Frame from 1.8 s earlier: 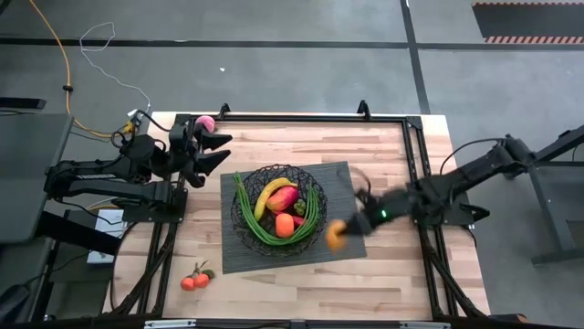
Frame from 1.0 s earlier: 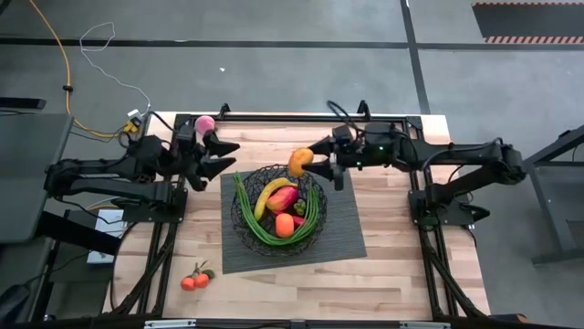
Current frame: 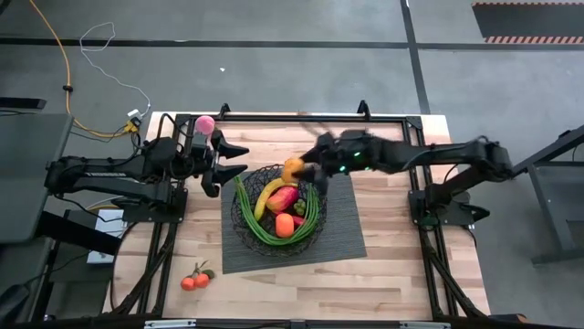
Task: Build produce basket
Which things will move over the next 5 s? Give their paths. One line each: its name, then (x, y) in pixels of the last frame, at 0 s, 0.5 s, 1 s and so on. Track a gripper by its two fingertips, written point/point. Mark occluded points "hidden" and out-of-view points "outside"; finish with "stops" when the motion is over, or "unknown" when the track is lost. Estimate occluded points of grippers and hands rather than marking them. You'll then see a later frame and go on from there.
yellow-orange fruit: (293, 170) (267, 216) (266, 218) (268, 210) (269, 210) (267, 215) (267, 219) stops
robot's left gripper: (249, 151)/(247, 166) (249, 150)/(247, 164) (249, 150)/(248, 165) (250, 156)/(247, 170) (228, 166)/(223, 177) (221, 156)/(218, 167) (220, 154)/(218, 165) (220, 151)/(219, 162) (232, 149)/(232, 162) (238, 154)/(237, 168) (238, 152)/(237, 165)
robot's right gripper: (293, 174)/(295, 163) (267, 218)/(269, 207) (266, 222)/(268, 211) (268, 213)/(272, 202) (269, 214)/(272, 202) (269, 215)/(272, 203) (271, 213)/(275, 193) (297, 192)/(303, 171) (321, 169)/(326, 155) stops

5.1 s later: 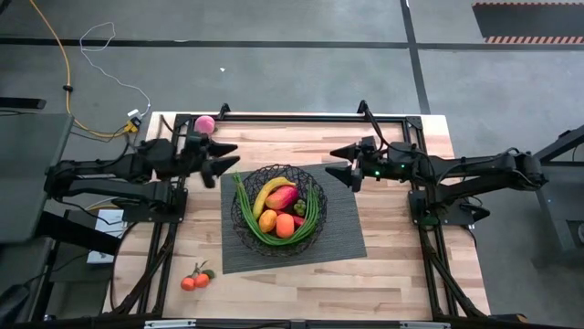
pair of tangerines with leaves: (196, 280) (196, 280) (196, 280) (196, 280) (196, 280) (196, 280) (196, 280) (196, 280) (201, 270) (206, 258) (216, 236)
robot's left gripper: (238, 148)/(241, 159) (209, 133)/(222, 137) (210, 126)/(223, 126) (227, 147)/(238, 152) (214, 195)/(223, 201) (187, 249)/(200, 253) (186, 267)/(200, 270) (192, 268)/(206, 270) (198, 270)/(201, 270) (200, 264)/(201, 264) (225, 224)/(226, 224)
robot's right gripper: (325, 168)/(329, 153) (325, 170)/(330, 157) (325, 171)/(330, 158) (326, 174)/(332, 161) stops

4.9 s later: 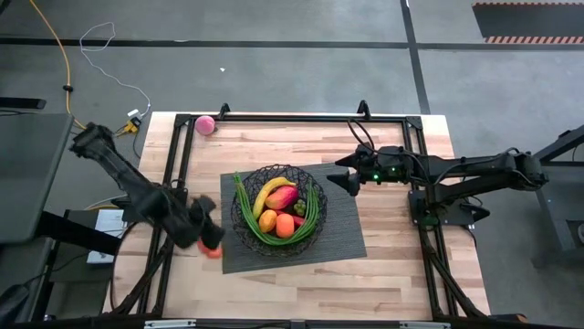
pair of tangerines with leaves: (211, 248) (237, 187) (250, 167) (254, 172) (258, 177) (254, 207) (255, 229) (256, 234) stops
robot's left gripper: (221, 236)/(221, 236) (240, 170)/(240, 170) (252, 156)/(252, 156) (251, 159)/(251, 159) (258, 160)/(258, 160) (264, 203)/(264, 203) (269, 225)/(269, 225) (269, 226)/(269, 226) (267, 222)/(270, 227) (262, 178)/(265, 187) (227, 130)/(229, 143)
robot's right gripper: (327, 177)/(334, 164) (325, 171)/(331, 158) (325, 168)/(329, 154) stops

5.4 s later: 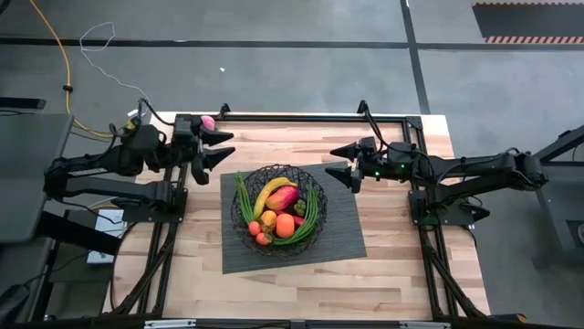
robot's left gripper: (234, 136)/(235, 148) (239, 142)/(240, 153) (240, 144)/(241, 154) (240, 144)/(241, 155) (242, 146)/(243, 166) (241, 142)/(243, 157) (215, 115)/(234, 118) (199, 115)/(219, 109) (197, 120)/(215, 115) (197, 126)/(214, 120) (198, 128)/(213, 123)
robot's right gripper: (325, 169)/(329, 153) (329, 160)/(332, 138) (328, 161)/(331, 139) (328, 161)/(331, 139) (328, 161)/(331, 140) (328, 161)/(331, 140) (328, 160)/(331, 139) (328, 160)/(331, 139) (327, 163)/(330, 142) stops

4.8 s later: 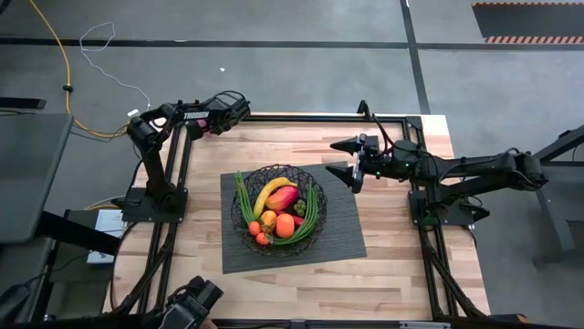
pink peach: (205, 125) hidden hidden (206, 126) (206, 126) (209, 134) (233, 156) (241, 162) stops
robot's left gripper: (197, 128)/(214, 122) (201, 129)/(211, 125) (206, 126)/(212, 125) (204, 112)/(207, 111) (202, 112)/(202, 112) (205, 121)/(205, 121) (226, 140)/(226, 140) (224, 134)/(225, 134) (224, 138)/(234, 146) (226, 146)/(240, 156) (233, 158)/(247, 166)

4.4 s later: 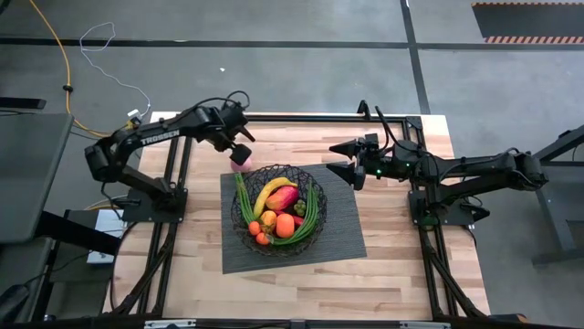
pink peach: (241, 163) (242, 162) (244, 162) (247, 150) (250, 131) (252, 122) (251, 149) (253, 158) (253, 158) (264, 168) (265, 198)
robot's left gripper: (226, 144)/(239, 154) (233, 156)/(246, 165) (237, 157)/(250, 165) (237, 157)/(249, 164) (236, 144)/(247, 151) (244, 111)/(249, 120) (247, 147)/(245, 158) (250, 154)/(247, 167) (249, 153)/(247, 167) (258, 162)/(258, 173) (260, 191)/(263, 204)

